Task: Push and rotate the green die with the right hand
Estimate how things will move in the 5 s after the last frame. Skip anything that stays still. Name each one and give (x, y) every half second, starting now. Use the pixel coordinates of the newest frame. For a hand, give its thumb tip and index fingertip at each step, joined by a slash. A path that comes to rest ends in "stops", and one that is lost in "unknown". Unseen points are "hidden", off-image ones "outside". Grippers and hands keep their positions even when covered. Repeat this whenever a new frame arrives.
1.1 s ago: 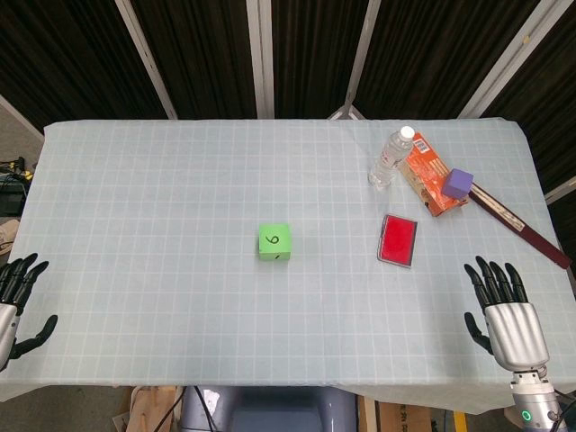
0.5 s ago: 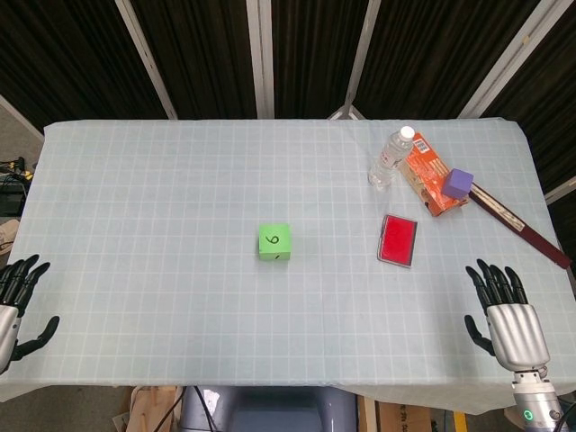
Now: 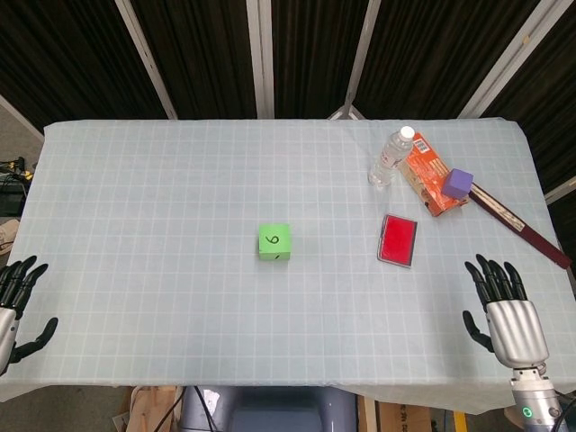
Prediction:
green die: (275, 242) (275, 242) (275, 242) (275, 242) (275, 242) (275, 242) (275, 242) (275, 243) (275, 244) (274, 248) (271, 255)
left robot hand: (55, 320)/(47, 266) (53, 318)/(44, 264) (52, 314)/(42, 260) (52, 311)/(42, 258) (48, 309)/(37, 256) (43, 306)/(29, 253) (43, 306)/(29, 252) (43, 307)/(30, 253) (45, 308)/(33, 254) stops
right robot hand: (466, 312)/(466, 263) (411, 274)/(402, 227) (356, 240)/(339, 212) (315, 244)/(301, 219) (292, 243)/(281, 220) (278, 242)/(268, 220) (277, 242)/(267, 219) (282, 244)/(273, 221) (293, 242)/(284, 221) (299, 251)/(289, 229) (301, 264)/(287, 240)

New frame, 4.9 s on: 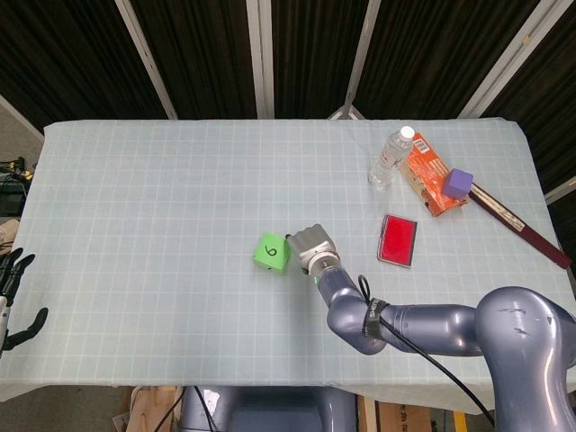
green die: (272, 253) (267, 264) (265, 271) (258, 277) (255, 280) (249, 279) (243, 276) (240, 274) stops
right robot hand: (301, 260)/(288, 237) (301, 279)/(285, 255) (298, 289)/(283, 268) (291, 305)/(274, 290) (276, 315)/(258, 305) (266, 312)/(248, 303) (255, 309)/(236, 300) (250, 307)/(230, 296) (244, 310)/(224, 297) (298, 308)/(276, 295) (366, 264)/(348, 232)

